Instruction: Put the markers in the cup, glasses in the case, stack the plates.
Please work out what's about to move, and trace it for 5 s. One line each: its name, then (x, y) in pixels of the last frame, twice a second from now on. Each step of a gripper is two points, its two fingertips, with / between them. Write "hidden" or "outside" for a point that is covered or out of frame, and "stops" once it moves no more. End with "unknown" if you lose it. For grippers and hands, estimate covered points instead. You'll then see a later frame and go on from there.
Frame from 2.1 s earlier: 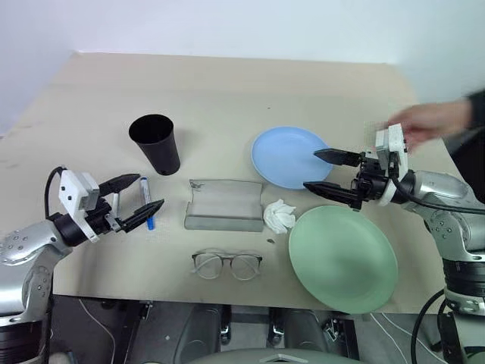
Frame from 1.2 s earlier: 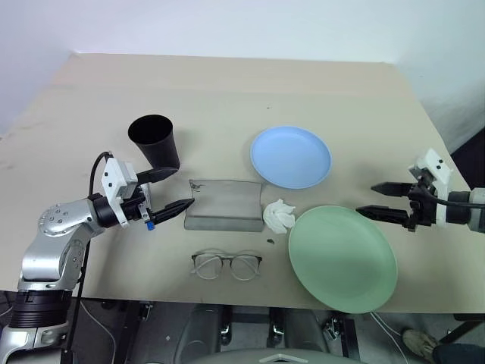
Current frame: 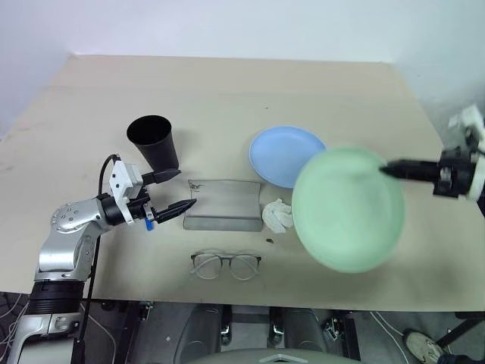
green plate: (348, 210) (300, 133) (289, 151) stops
crumpled white tissue: (280, 216) (280, 216) (280, 216) (280, 216) (280, 216) (279, 216) (281, 203) (290, 158) (286, 150) (285, 156) (285, 156)
left gripper: (181, 171)/(197, 199) (177, 173)/(193, 202) (174, 174)/(192, 202) (171, 171)/(190, 199) (169, 168)/(188, 196) (167, 167)/(187, 195) (166, 170)/(186, 198) (164, 171)/(184, 198) (159, 172)/(180, 199) (159, 173)/(181, 200) (163, 172)/(184, 201)
right gripper: (383, 165)/(379, 169) (338, 113)/(334, 115) (321, 132)/(318, 135) (319, 144)/(314, 156) (310, 163)/(303, 187) (283, 199)/(279, 224) (277, 194)/(271, 215) (291, 156)/(287, 160) (284, 140)/(277, 150) (265, 152)/(263, 171) (230, 234)/(239, 258)

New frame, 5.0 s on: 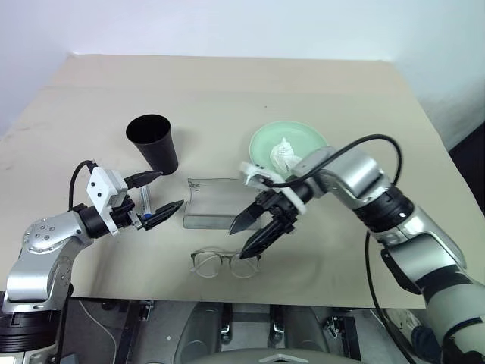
eyeglasses: (227, 265) (227, 265) (226, 265) (225, 269) (216, 225) (212, 194) (217, 201) (222, 214) stops
left gripper: (163, 172)/(184, 201) (169, 173)/(189, 202) (167, 174)/(187, 202) (166, 175)/(186, 203) (158, 174)/(179, 202) (137, 185)/(162, 211) (129, 189)/(156, 214) (133, 184)/(161, 210) (138, 183)/(164, 209) (138, 186)/(163, 212) (136, 187)/(160, 212)
right gripper: (230, 234)/(239, 258) (229, 245)/(235, 269) (230, 258)/(235, 275) (226, 265)/(228, 271) (220, 219)/(222, 225) (216, 189)/(218, 195) (220, 196)/(222, 203) (224, 203)/(228, 213) (215, 179)/(221, 198) (208, 154)/(207, 163) (216, 173)/(215, 178)

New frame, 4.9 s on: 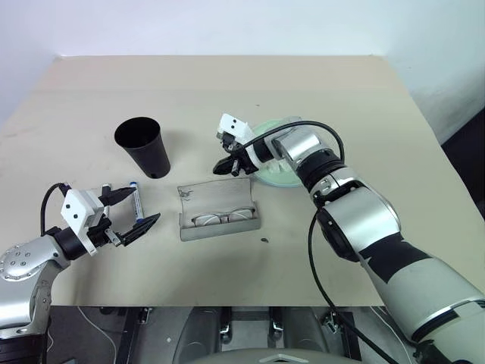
grey glasses case: (218, 209) (220, 216) stops
black-capped marker: (107, 206) (107, 206) (107, 206) (107, 206) (107, 206) (107, 206) (99, 208) (98, 207) (92, 204) (65, 163) (73, 61)
left gripper: (136, 188)/(161, 214) (133, 182)/(159, 206) (116, 179)/(146, 201) (93, 179)/(128, 194) (65, 203)/(105, 205) (81, 203)/(117, 205) (95, 206)/(103, 206) (95, 204)/(102, 204) (89, 202)/(97, 202) (62, 163)/(70, 163) (69, 58)/(78, 59)
right gripper: (214, 168)/(213, 173) (223, 192)/(222, 196) (223, 211)/(222, 216) (218, 208)/(217, 213) (218, 180)/(218, 184) (218, 175)/(218, 180) (221, 172)/(221, 177) (235, 146)/(228, 178) (251, 121)/(241, 154) (252, 121)/(240, 154) (256, 117)/(242, 148)

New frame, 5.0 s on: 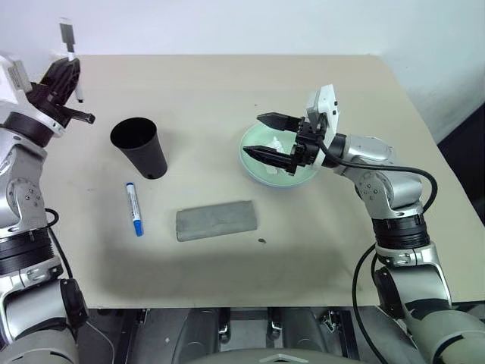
black-capped marker: (73, 61) (118, 86) (133, 108) (151, 152) stops
blue-capped marker: (139, 206) (139, 206) (139, 206) (139, 206) (139, 206) (139, 206) (139, 206) (139, 206) (139, 206) (139, 206) (128, 206)
left gripper: (69, 58)/(78, 59) (115, 83)/(124, 85) (131, 107)/(139, 109) (120, 101)/(152, 115) (68, 108)/(114, 108) (84, 146)/(128, 144) (91, 151)/(133, 149) (93, 155)/(134, 152) (106, 177)/(144, 174) (118, 198)/(152, 197) (120, 198)/(134, 197)
right gripper: (256, 117)/(242, 148) (261, 116)/(246, 146) (266, 114)/(249, 143) (267, 113)/(250, 143) (265, 110)/(251, 140) (264, 110)/(251, 140) (264, 108)/(250, 139) (263, 105)/(248, 137) (261, 108)/(248, 140) (263, 109)/(248, 141) (265, 111)/(250, 142)

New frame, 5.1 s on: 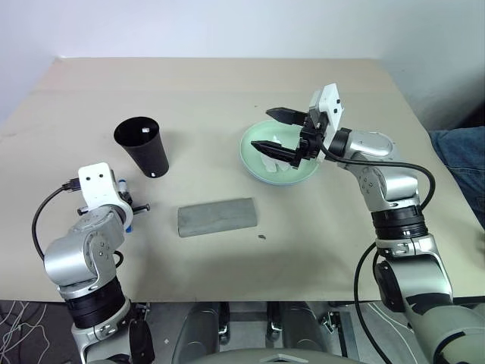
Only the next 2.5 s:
blue-capped marker: (125, 206) (60, 122) (93, 80) (129, 99) (140, 132) (146, 150)
left gripper: (120, 196)/(129, 196) (53, 109)/(64, 109) (87, 67)/(99, 68) (125, 86)/(135, 89) (119, 89)/(145, 99) (89, 108)/(126, 126)
right gripper: (265, 111)/(251, 143) (260, 118)/(249, 151) (256, 125)/(248, 160) (261, 126)/(252, 160) (262, 125)/(252, 158) (263, 123)/(252, 156)

